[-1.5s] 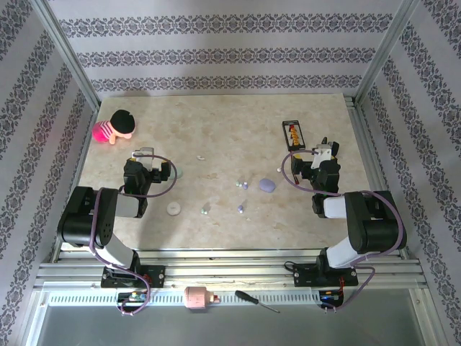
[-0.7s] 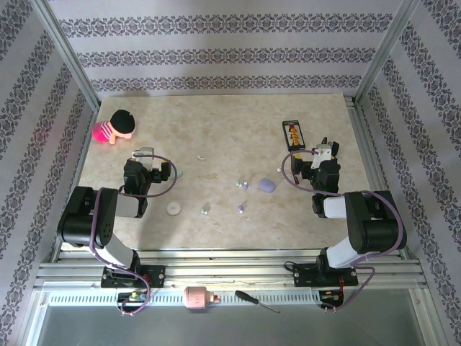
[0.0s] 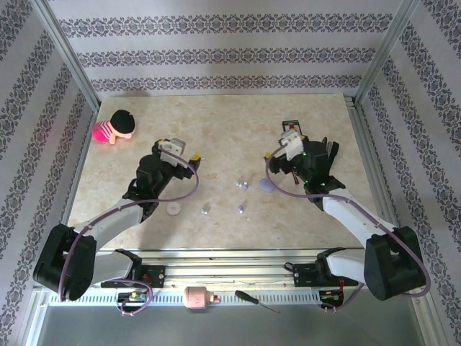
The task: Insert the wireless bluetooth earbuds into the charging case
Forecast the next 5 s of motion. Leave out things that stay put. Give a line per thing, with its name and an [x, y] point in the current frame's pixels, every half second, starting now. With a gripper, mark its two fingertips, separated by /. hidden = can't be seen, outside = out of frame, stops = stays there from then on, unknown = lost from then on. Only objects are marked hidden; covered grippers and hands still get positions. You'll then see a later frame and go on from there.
purple charging case: [267, 185] hidden hidden hidden hidden [259, 174] [252, 180] [240, 188] [234, 193] stops
robot's left gripper: [171, 142]/[195, 153] [191, 155]/[212, 171] [191, 157]/[212, 173] [191, 160]/[212, 176] [192, 160]/[212, 177] [197, 163]/[216, 181] [224, 174]/[233, 197] [234, 187]/[236, 207] [235, 193]/[236, 205] stops
robot's right gripper: [269, 153]/[292, 140] [260, 182]/[275, 165] [263, 190]/[275, 177] [265, 192]/[274, 182] [267, 191]/[273, 184] [264, 183]/[269, 177] [253, 186]/[256, 180] [242, 198]/[243, 192] [240, 199]/[241, 194] stops

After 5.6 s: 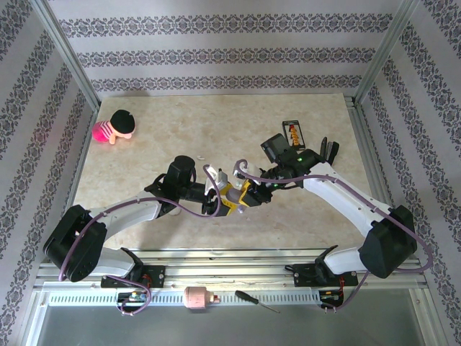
purple charging case: [233, 195] [233, 195] [234, 195] [235, 195] [235, 193] [235, 192] [229, 183] [218, 171] [195, 159] [188, 155] [185, 154]
robot's left gripper: [236, 193]/[236, 207] [236, 194]/[236, 206] [236, 196]/[236, 204] [236, 196]/[236, 203] [236, 193]/[237, 201] [236, 196]/[237, 203] [230, 186]/[232, 194] [218, 174]/[221, 181] [196, 164]/[201, 169] [186, 159]/[192, 164] [186, 159]/[192, 164]
robot's right gripper: [241, 200]/[242, 195] [241, 201]/[242, 195] [241, 202]/[243, 193] [240, 201]/[243, 184] [242, 198]/[247, 181] [245, 185]/[254, 168] [260, 161]/[276, 150] [263, 169]/[278, 169] [243, 199]/[257, 195] [237, 207]/[249, 201] [241, 207]/[254, 200]

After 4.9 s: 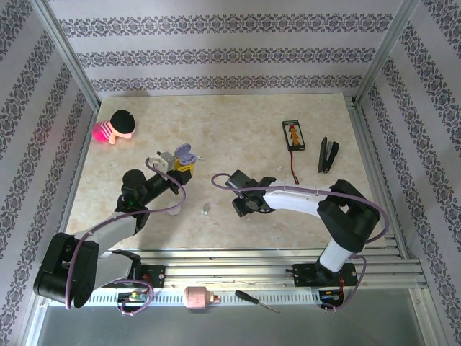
purple charging case: [185, 154] [185, 154] [187, 156] [187, 156] [183, 154] [178, 152] [177, 152] [172, 150] [162, 148] stops
robot's left gripper: [186, 159]/[192, 164] [186, 159]/[192, 164] [187, 160]/[193, 165] [187, 160]/[193, 165] [184, 159]/[190, 164] [179, 157]/[186, 161] [179, 157]/[185, 161] [172, 154]/[179, 158] [162, 152]/[170, 155] stops
robot's right gripper: [241, 207]/[253, 200] [244, 209]/[255, 204] [242, 209]/[256, 203] [237, 210]/[248, 206] [232, 205]/[243, 200] [238, 207]/[249, 203] [235, 207]/[244, 204] [236, 205]/[246, 200] [236, 207]/[243, 202] [238, 208]/[243, 204] [239, 209]/[243, 206]

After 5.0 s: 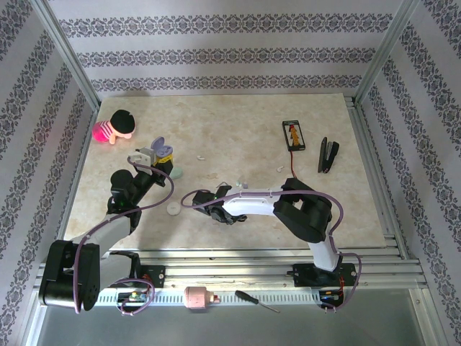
purple charging case: [162, 148] [165, 149] [178, 154] [194, 163] [204, 165] [212, 167] [218, 167] [218, 166] [217, 165] [213, 162] [208, 158]
purple earbud: hidden hidden [249, 199] [249, 193] [240, 184] [228, 174] [219, 169] [217, 169] [216, 169] [211, 166] [206, 163]
robot's left gripper: [162, 152]/[169, 155] [165, 154]/[172, 157] [179, 158]/[185, 163] [194, 166]/[199, 172] [205, 171]/[210, 177] [214, 170]/[219, 177] [218, 168]/[222, 175] [218, 167]/[223, 174] [218, 167]/[223, 174] [211, 163]/[216, 169] [205, 160]/[210, 166]
robot's right gripper: [239, 209]/[243, 206] [241, 203]/[245, 201] [245, 195]/[248, 195] [248, 188]/[250, 190] [245, 179]/[247, 182] [225, 162]/[227, 164] [218, 163]/[220, 165] [215, 164]/[218, 166] [215, 163]/[221, 167] [223, 165]/[234, 167] [247, 179]/[255, 180]

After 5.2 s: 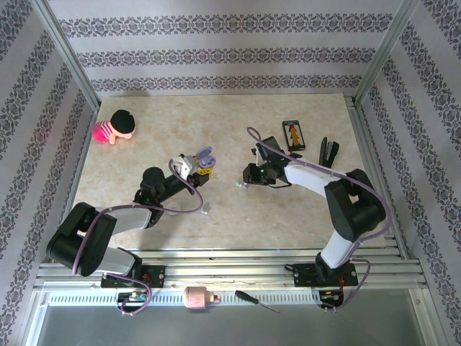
purple earbud: [245, 185] [248, 186] [253, 194] [254, 196] [254, 196] [251, 199] [251, 199] [250, 199] [249, 199] stops
robot's right gripper: [246, 178]/[252, 179] [247, 182]/[250, 182] [253, 191]/[257, 192] [250, 192]/[260, 193] [244, 191]/[255, 191] [235, 196]/[245, 195] [248, 186]/[257, 188] [246, 193]/[253, 198] [246, 194]/[253, 199] [245, 194]/[250, 198] [244, 195]/[249, 199]

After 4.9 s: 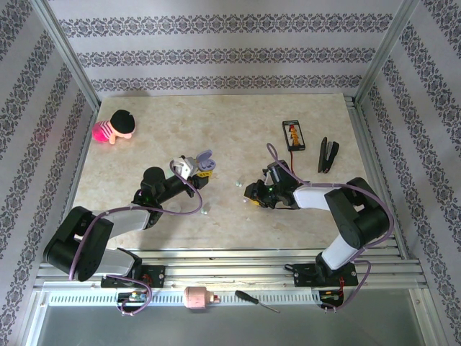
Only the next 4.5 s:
purple charging case: [205, 161] [205, 161] [207, 162] [211, 168] [216, 173] stops
purple earbud: [204, 165] [204, 165] [205, 167] [209, 172] [213, 176] stops
purple earbud: [246, 199] [246, 198] [249, 197] hidden [226, 174] [223, 176] stops
robot's left gripper: [205, 164]/[210, 170] [205, 164]/[210, 170] [206, 165]/[211, 171] [211, 170]/[215, 177] [215, 177]/[218, 184] stops
robot's right gripper: [244, 195]/[249, 199] [244, 195]/[247, 197] [248, 191]/[251, 192] [235, 171]/[239, 170] [225, 171]/[229, 169] [224, 174]/[227, 172] [222, 177]/[224, 175] [220, 180]/[226, 175] [220, 166]/[232, 159] [216, 161]/[227, 158]

